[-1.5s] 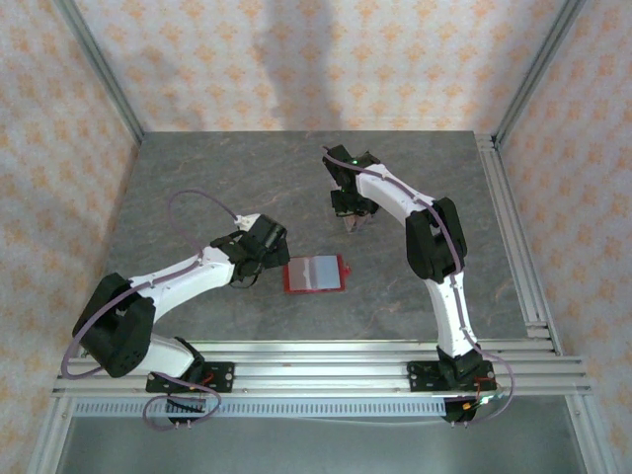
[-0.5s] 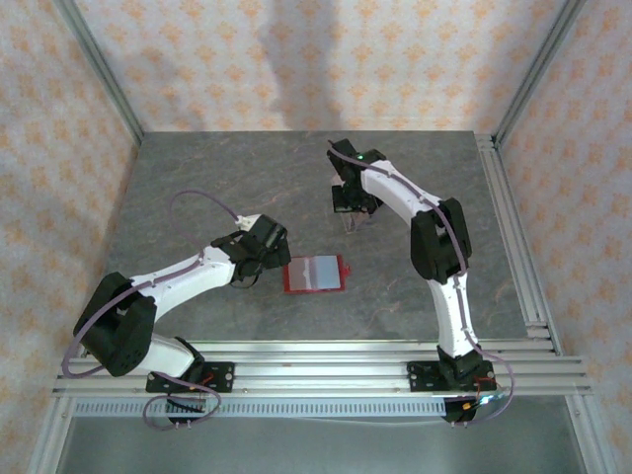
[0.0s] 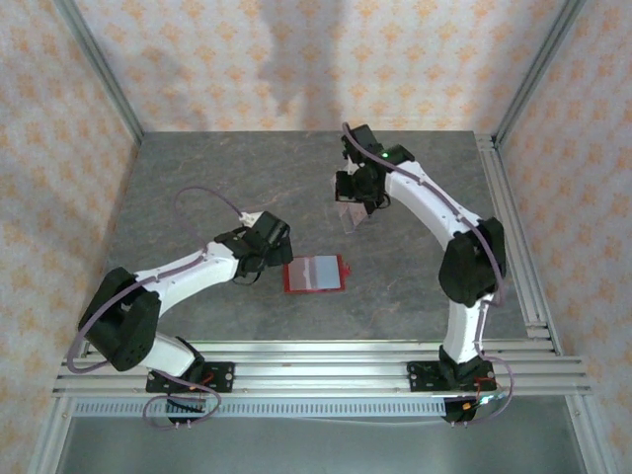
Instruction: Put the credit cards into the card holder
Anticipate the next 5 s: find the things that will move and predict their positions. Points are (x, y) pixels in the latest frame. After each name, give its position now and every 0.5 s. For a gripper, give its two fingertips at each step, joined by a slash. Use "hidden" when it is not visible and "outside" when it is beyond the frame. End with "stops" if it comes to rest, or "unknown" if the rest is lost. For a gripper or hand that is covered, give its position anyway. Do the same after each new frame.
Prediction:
pale pink credit card: (349, 196) (338, 226) (327, 257) (322, 262) (318, 266) (315, 268) (314, 270) stops
robot's left gripper: (247, 254)/(282, 249) (256, 259)/(291, 258) (255, 269)/(290, 272) (255, 272)/(289, 275) (251, 273)/(285, 275) (251, 274)/(286, 276) (251, 275)/(286, 276) (251, 275)/(286, 276) (251, 275)/(286, 276) (245, 272)/(280, 273) (246, 274)/(281, 275)
robot's right gripper: (344, 197)/(344, 197) (335, 239)/(335, 239) (331, 258)/(331, 258) (326, 260)/(326, 260) (323, 266)/(323, 266) (320, 269)/(320, 269) (320, 271)/(320, 271) (318, 271)/(318, 271) stops

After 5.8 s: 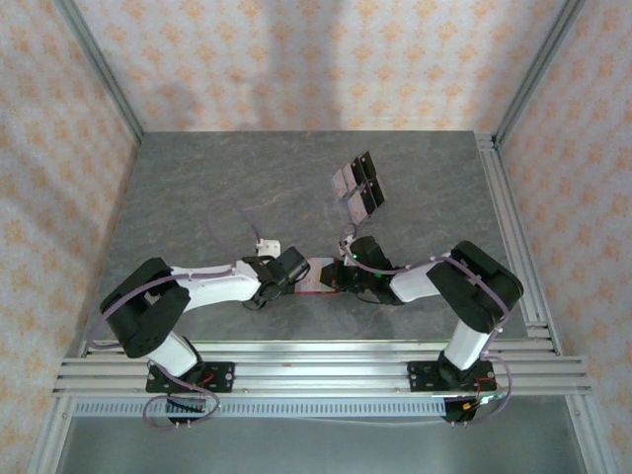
pale pink credit card: (313, 275) (309, 275) (308, 275) (308, 275) (308, 274) (306, 274) (304, 274) stops
robot's left gripper: (247, 275)/(282, 276) (247, 275)/(282, 276) (246, 275)/(281, 275) (236, 270)/(271, 268) (235, 277)/(270, 276) stops

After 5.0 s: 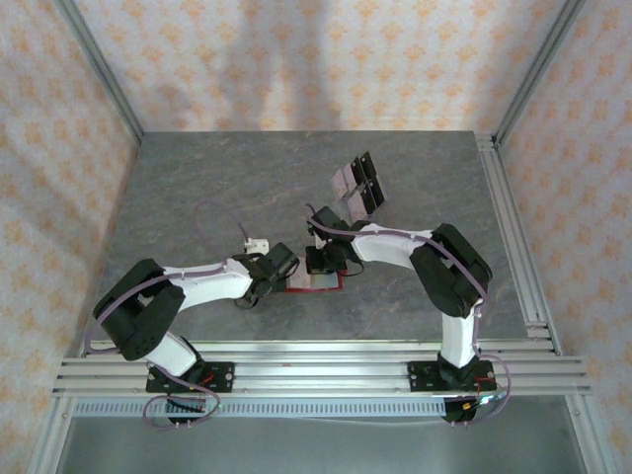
robot's left gripper: (238, 277)/(272, 275) (238, 276)/(273, 275) (236, 276)/(271, 275) (236, 276)/(271, 275) (237, 276)/(272, 275) (238, 276)/(272, 275) (238, 276)/(273, 274) (237, 275)/(272, 274) (238, 269)/(274, 267) (244, 264)/(279, 262) (242, 270)/(277, 267)
robot's right gripper: (311, 270)/(312, 270) (303, 269)/(304, 269) (310, 269)/(312, 269) (320, 274)/(321, 274) (316, 272)/(317, 272) (314, 273)/(315, 273) (308, 273)/(309, 273) (306, 274)/(307, 274) (315, 268)/(317, 268) (318, 265)/(327, 265) (318, 259)/(331, 257)

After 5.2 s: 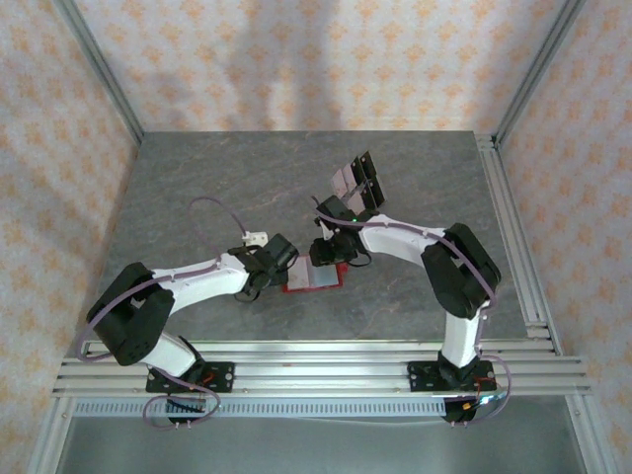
robot's left gripper: (240, 272)/(275, 269) (239, 273)/(274, 270) (244, 272)/(279, 268) (265, 273)/(300, 272) (274, 275)/(309, 276) (273, 277)/(307, 278) (271, 278)/(306, 279) (271, 278)/(306, 278) (262, 271)/(298, 270) (237, 275)/(274, 271) (220, 272)/(256, 260)
robot's right gripper: (317, 260)/(329, 258) (312, 263)/(325, 261) (304, 265)/(317, 265) (303, 264)/(315, 265) (302, 264)/(315, 265) (302, 264)/(314, 264) (309, 257)/(323, 259) (307, 262)/(321, 264) (296, 262)/(309, 264) (277, 267)/(290, 269) (294, 226)/(308, 228)

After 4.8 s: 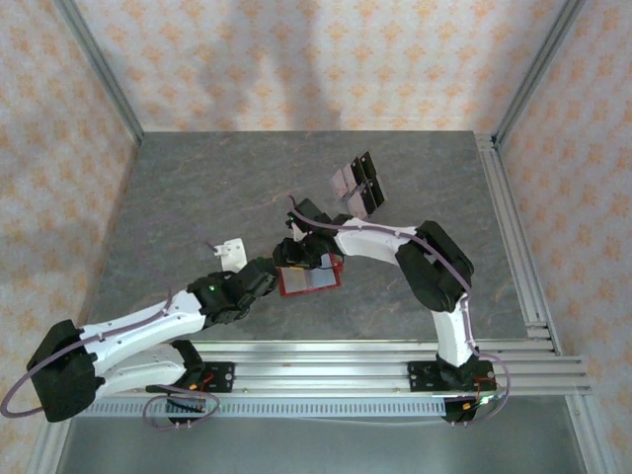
pale pink credit card: (357, 206) (357, 206) (357, 206) (357, 206) (357, 206) (357, 206) (357, 206) (357, 205) (351, 195) (327, 255) (314, 259)
robot's left gripper: (227, 272)/(264, 263) (223, 266)/(259, 258) (229, 254)/(266, 248) (231, 254)/(267, 248) (234, 254)/(270, 248) (234, 254)/(271, 248) (234, 253)/(271, 248) (235, 253)/(271, 248) (242, 259)/(278, 256) (254, 274)/(289, 275) (247, 277)/(283, 278)
robot's right gripper: (277, 264)/(291, 266) (330, 190)/(345, 191) (352, 203)/(366, 201) (353, 205)/(363, 203) (353, 201)/(358, 200) (353, 201)/(356, 200) (355, 203)/(358, 202) (357, 202)/(357, 202) (351, 184)/(351, 184) (330, 255)/(330, 255) (319, 255)/(319, 255)

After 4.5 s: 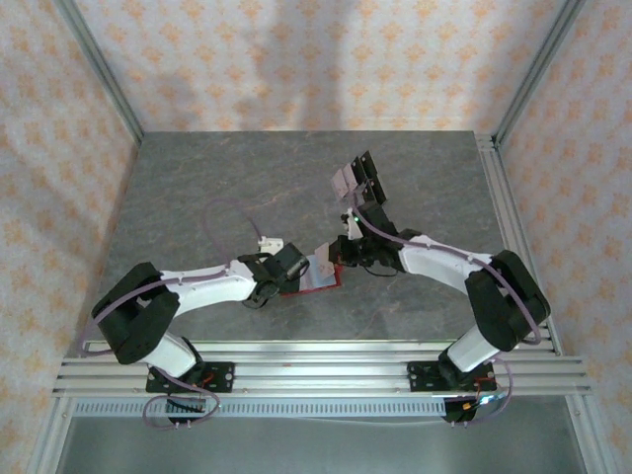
pale pink credit card: (325, 260) (314, 259) (312, 262) (312, 266) (311, 266) (312, 269) (313, 271) (310, 272) stops
robot's left gripper: (253, 274)/(288, 276) (247, 277)/(282, 278) (246, 278)/(281, 278) (246, 278)/(281, 278) (246, 278)/(281, 278) (246, 278)/(281, 278) (246, 278)/(281, 278) (247, 278)/(282, 278) (247, 278)/(282, 278) (243, 278)/(278, 277) (231, 273)/(267, 269)
robot's right gripper: (329, 256)/(329, 256) (318, 255)/(318, 255) (317, 259)/(317, 259) (317, 263)/(317, 263) (316, 262)/(316, 262) (315, 266)/(315, 266) (316, 268)/(316, 268) (314, 271)/(314, 271) (309, 270)/(309, 270) (308, 269)/(317, 271) (319, 266)/(320, 266)

